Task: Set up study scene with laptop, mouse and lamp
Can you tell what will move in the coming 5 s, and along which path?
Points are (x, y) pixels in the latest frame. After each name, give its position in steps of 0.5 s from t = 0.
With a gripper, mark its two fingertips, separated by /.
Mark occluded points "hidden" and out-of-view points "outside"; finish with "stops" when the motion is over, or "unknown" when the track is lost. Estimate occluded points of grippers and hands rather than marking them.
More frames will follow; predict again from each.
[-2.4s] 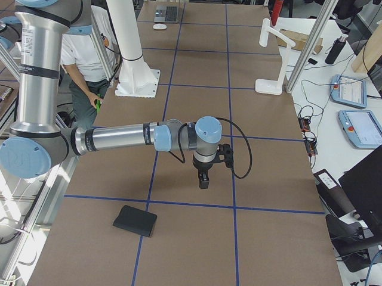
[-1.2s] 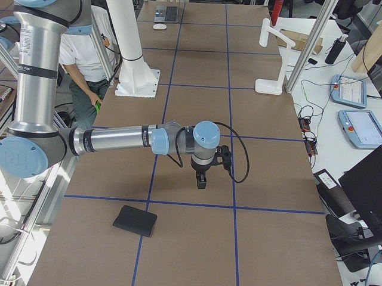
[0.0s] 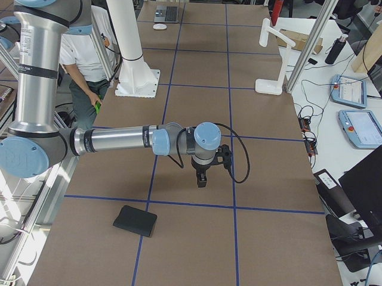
grey laptop: (170, 12) (170, 12) (170, 12) (170, 12) (170, 12) (170, 12) (171, 12) (177, 11) (194, 9) (207, 13) (213, 27)
robot's right gripper: (198, 163)/(200, 183) (196, 164)/(198, 184) (192, 167)/(195, 187) (191, 167)/(194, 187) (191, 166)/(195, 186) (192, 165)/(196, 184) (193, 163)/(197, 183) (194, 161)/(198, 181) (195, 159)/(200, 178) (198, 157)/(202, 176) (201, 156)/(204, 176)

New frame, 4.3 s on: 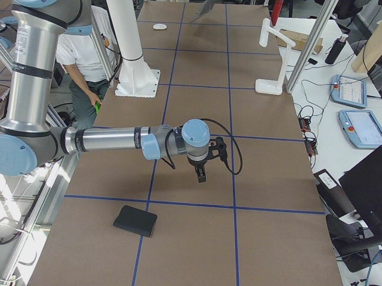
grey laptop: (204, 8) (210, 22) (214, 38) (213, 56) (213, 75) (216, 81) (221, 82) (224, 82) (226, 82) stops
robot's left gripper: outside outside (216, 3)/(217, 3) (215, 29)/(215, 29) (219, 45)/(220, 45) (227, 54)/(228, 54) (232, 56)/(232, 56) (236, 57)/(236, 57) (237, 56)/(237, 56) (231, 55)/(241, 54) (217, 43)/(228, 43)
robot's right gripper: (197, 158)/(201, 177) (200, 156)/(204, 175) (202, 156)/(205, 176) (203, 157)/(206, 176) (203, 159)/(205, 178) (204, 159)/(207, 178) (205, 159)/(207, 179) (205, 161)/(207, 181) stops

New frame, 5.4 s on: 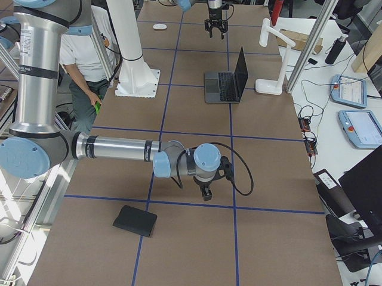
robot's left gripper: (208, 33)/(218, 34) (202, 24)/(210, 27) (198, 18)/(204, 21) (198, 12)/(201, 16) (198, 9)/(201, 13) (199, 7)/(201, 11) (199, 5)/(201, 9) stops
robot's right gripper: (199, 175)/(205, 195) (183, 198)/(191, 218) (169, 209)/(178, 228) (154, 216)/(166, 234) (149, 212)/(159, 231) (153, 207)/(162, 225) (147, 206)/(156, 222) (146, 208)/(157, 222) (144, 210)/(155, 224) (142, 212)/(153, 226) (139, 213)/(150, 228)

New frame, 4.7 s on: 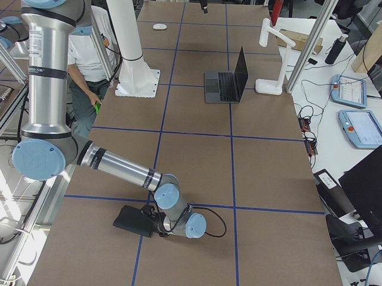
black mouse pad: (135, 220) (135, 220) (134, 220) (134, 220) (133, 219) (134, 218) (141, 213) (160, 200) (176, 186) (193, 171) (205, 158)
robot's right gripper: (142, 212)/(152, 227) (138, 214)/(148, 229) (138, 213)/(146, 227) (140, 208)/(146, 220) (141, 206)/(147, 218) (143, 209)/(145, 214) (148, 207)/(148, 207) (164, 189)/(164, 189) (184, 173)/(184, 173) (199, 156)/(199, 156) (207, 136)/(207, 136)

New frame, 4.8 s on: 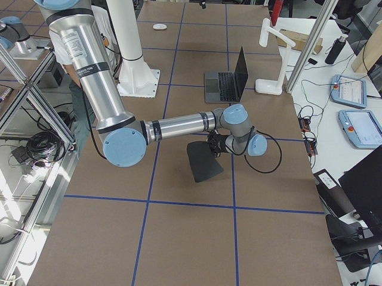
black mouse pad: (204, 161) (208, 151) (212, 142) (216, 134) (219, 129) stops
robot's left gripper: outside/(200, 3) outside/(200, 3) (197, 0)/(200, 3) (198, 0)/(200, 3) outside/(200, 3) outside/(200, 3) outside/(200, 3) outside/(199, 4) (195, 0)/(195, 6) (196, 3)/(194, 10) (197, 5)/(194, 12)
robot's right gripper: (204, 143)/(204, 143) (211, 130)/(211, 130) (218, 123)/(218, 123) (223, 115)/(223, 115) (225, 107)/(226, 112) (229, 101)/(229, 107) (234, 98)/(234, 105) (234, 104)/(233, 112) (230, 118)/(230, 128) (232, 130)/(233, 141) (233, 133)/(237, 148)

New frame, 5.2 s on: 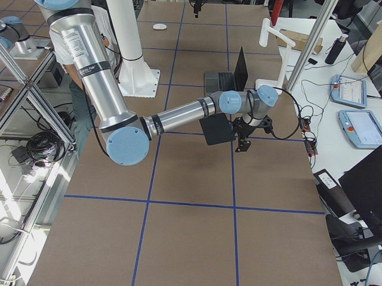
robot's left gripper: (194, 5)/(192, 12) (186, 1)/(184, 6) (177, 1)/(177, 5) (172, 2)/(173, 6) (170, 7)/(172, 12) (168, 12)/(169, 18) (166, 13)/(166, 18) (165, 13)/(165, 19) (162, 15)/(163, 21) (159, 17)/(159, 23) (156, 18)/(156, 24)

